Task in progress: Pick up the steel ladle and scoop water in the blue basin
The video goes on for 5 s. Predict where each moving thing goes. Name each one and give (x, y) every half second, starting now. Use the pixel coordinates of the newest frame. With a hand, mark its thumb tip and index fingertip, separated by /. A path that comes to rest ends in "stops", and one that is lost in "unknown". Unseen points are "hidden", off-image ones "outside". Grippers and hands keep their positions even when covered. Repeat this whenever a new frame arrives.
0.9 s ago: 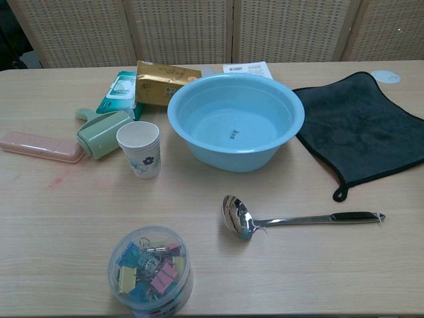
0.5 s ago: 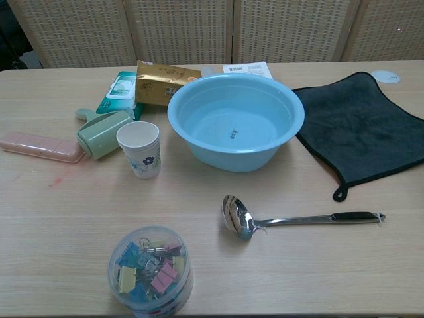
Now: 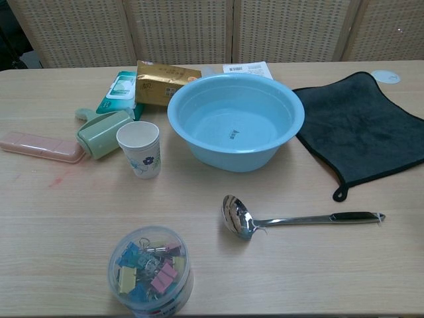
steel ladle: (294, 221) (294, 221) (294, 221) (294, 221) (294, 221) (294, 221) (294, 221) (296, 223) (295, 217) (295, 195) (276, 135)
right robot hand: outside (394, 213)/(367, 167) (355, 219)/(337, 183) (331, 223)/(318, 198) (334, 227)/(322, 205) (340, 227)/(329, 207) (346, 228)/(337, 213) (346, 224)/(340, 213) (351, 209)/(344, 199) (361, 182)/(353, 172) (345, 117)/(339, 108)

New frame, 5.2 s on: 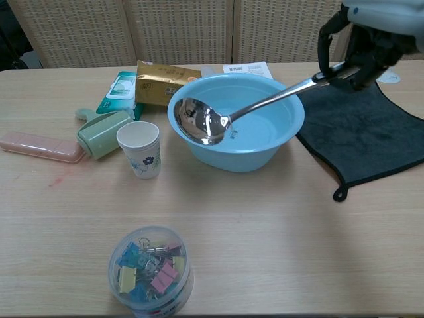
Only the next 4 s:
steel ladle: (262, 103) (253, 70) (258, 91) (249, 90) (258, 102) (264, 112) (273, 127) (270, 82) (268, 75)
right robot hand: (331, 81)/(325, 73) (312, 52)/(305, 43) (305, 72)/(299, 63) (293, 68)/(286, 58) (302, 81)/(293, 72) (310, 98)/(302, 88) (321, 115)/(315, 105) (314, 79)/(310, 70) (319, 66)/(313, 56)

